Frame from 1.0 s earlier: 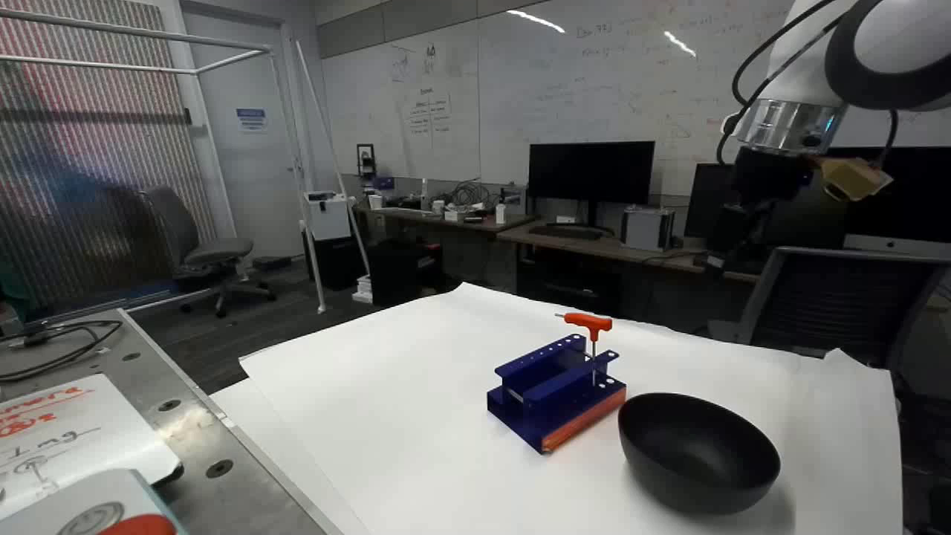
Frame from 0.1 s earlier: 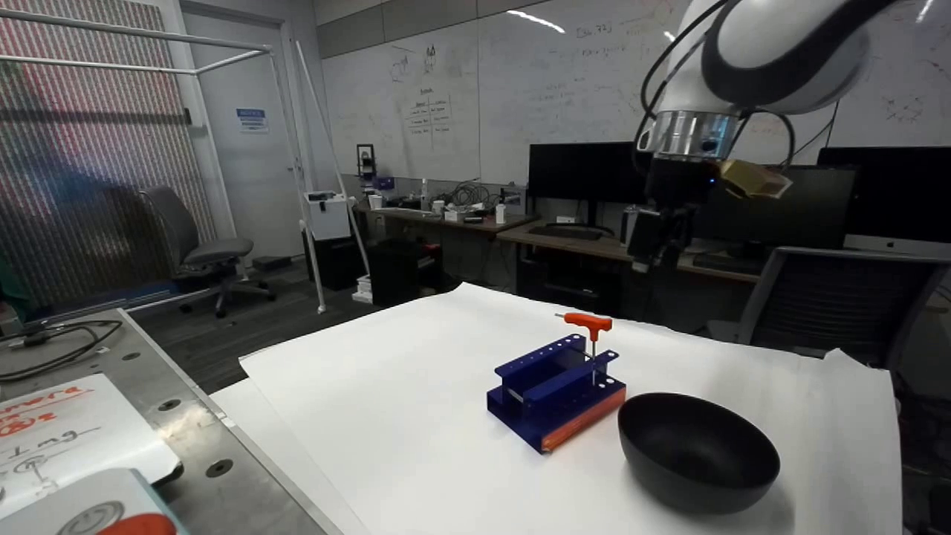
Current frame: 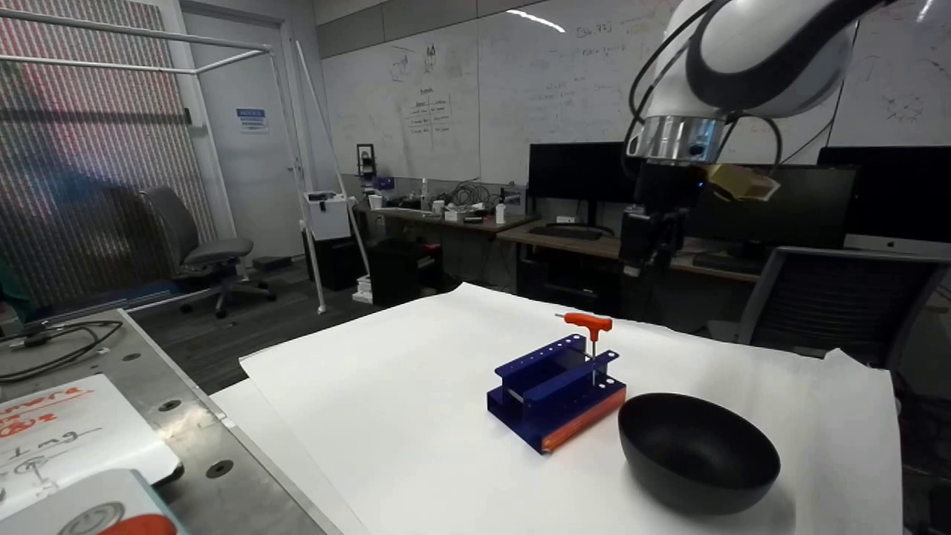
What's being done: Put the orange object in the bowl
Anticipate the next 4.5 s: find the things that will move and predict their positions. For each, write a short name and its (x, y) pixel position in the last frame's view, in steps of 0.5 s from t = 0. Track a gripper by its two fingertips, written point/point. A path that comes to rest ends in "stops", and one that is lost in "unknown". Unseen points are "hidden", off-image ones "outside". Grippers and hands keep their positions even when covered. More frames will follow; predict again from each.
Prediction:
orange T-handle hex key: (591, 336) (591, 336) (592, 331) (599, 295) (605, 259) (662, 290) (672, 339) (662, 365) (666, 391) (662, 401)
gripper: (655, 283)/(631, 295) (603, 316)/(578, 331) (600, 328)/(588, 335) (596, 318)/(590, 321) (607, 251)/(599, 252) (666, 279)/(656, 280) (675, 340)/(664, 340) (663, 359)/(651, 359) (665, 386)/(654, 388) (665, 390)/(639, 397)

